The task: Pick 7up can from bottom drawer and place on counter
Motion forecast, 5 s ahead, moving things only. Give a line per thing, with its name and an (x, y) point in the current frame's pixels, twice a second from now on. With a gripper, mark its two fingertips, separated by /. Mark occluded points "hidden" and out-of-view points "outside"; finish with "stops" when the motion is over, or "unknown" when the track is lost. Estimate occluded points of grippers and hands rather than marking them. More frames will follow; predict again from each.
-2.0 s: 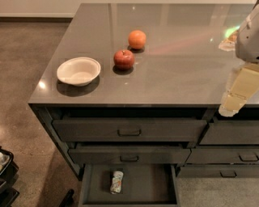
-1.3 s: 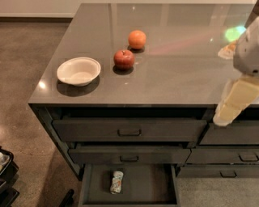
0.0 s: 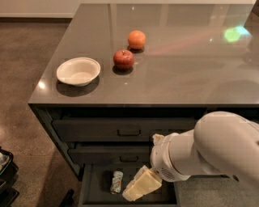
robot gripper: (127, 196)/(155, 137) (128, 198)/(158, 143) (129, 205)/(163, 161) (130, 203)/(163, 171) (128, 205)/(160, 178) (131, 203)/(160, 175) (138, 200)/(157, 169) (140, 197)/(155, 166) (142, 194)/(154, 163) (134, 196)/(151, 169) (125, 190)/(144, 166)

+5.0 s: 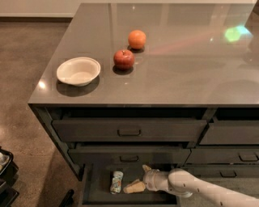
robot gripper: (125, 190)/(144, 166) (124, 191)/(143, 167) (121, 192)/(142, 171) (110, 194)/(130, 171) (109, 192)/(130, 170) (108, 190)/(130, 169) (106, 187)/(128, 167) (105, 188)/(127, 169) (104, 190)/(127, 170) (107, 186)/(124, 171) (107, 185)/(123, 172)

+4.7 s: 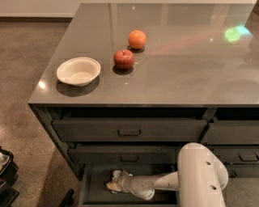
white and green 7up can: (116, 182) (115, 182) (116, 178) (117, 173) (123, 169) (122, 170) (121, 171) (127, 175) (131, 178) (134, 179) (134, 178)
robot gripper: (107, 185)/(123, 172) (108, 185)/(122, 172) (109, 181)/(121, 171) (113, 175)/(121, 168) (118, 172)/(126, 165) (118, 172)/(126, 165) (117, 174)/(125, 167) (122, 178)/(131, 172) (126, 180)/(136, 175) (128, 182)/(139, 176) (129, 181)/(139, 175)

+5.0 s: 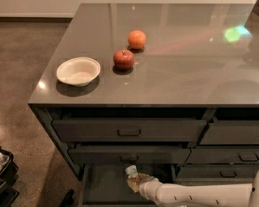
white and green 7up can: (134, 178) (140, 176) (146, 173) (152, 173) (160, 184) (162, 180) (167, 171) (171, 159) (172, 143) (171, 124) (170, 110)
robot gripper: (129, 181)/(139, 175) (135, 179)/(145, 171) (141, 177)/(151, 167) (148, 178)/(157, 166) (157, 190)/(164, 177) (158, 185)/(166, 172) (163, 177)/(170, 163) (167, 166)/(175, 149) (168, 153)/(176, 133) (167, 135)/(176, 113) (166, 122)/(176, 98)

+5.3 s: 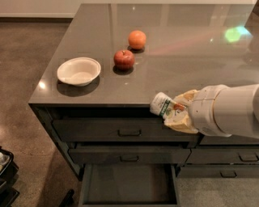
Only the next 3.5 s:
white and green 7up can: (170, 110) (162, 108) (159, 102) (160, 82) (160, 61) (161, 67) (162, 70) (163, 68)
robot gripper: (166, 122)/(176, 98) (158, 119)/(167, 97) (156, 112)/(164, 92) (157, 92)/(164, 71) (159, 71)/(163, 51) (159, 75)/(164, 56) (160, 78)/(165, 60) (161, 76)/(166, 59)

